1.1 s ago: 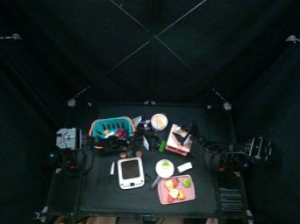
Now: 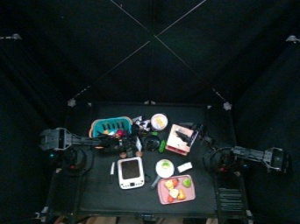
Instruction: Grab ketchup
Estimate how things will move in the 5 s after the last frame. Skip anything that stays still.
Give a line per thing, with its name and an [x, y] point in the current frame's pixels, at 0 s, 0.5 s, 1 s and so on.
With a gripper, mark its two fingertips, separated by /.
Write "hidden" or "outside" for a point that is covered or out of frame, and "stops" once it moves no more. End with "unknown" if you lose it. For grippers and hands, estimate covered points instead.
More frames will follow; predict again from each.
robot's left gripper: [153, 132]/[157, 140] [142, 134]/[146, 142] [124, 125]/[128, 135] [117, 129]/[121, 139] [118, 129]/[119, 139] [119, 133]/[119, 142] [119, 135]/[118, 144] [120, 135]/[119, 144] [120, 136]/[119, 145] [117, 138]/[116, 147] [118, 138]/[116, 147]
robot's right gripper: [177, 133]/[181, 125] [173, 142]/[176, 133] [172, 144]/[174, 134] [170, 143]/[173, 134] [166, 144]/[169, 134] [165, 144]/[168, 134] stops

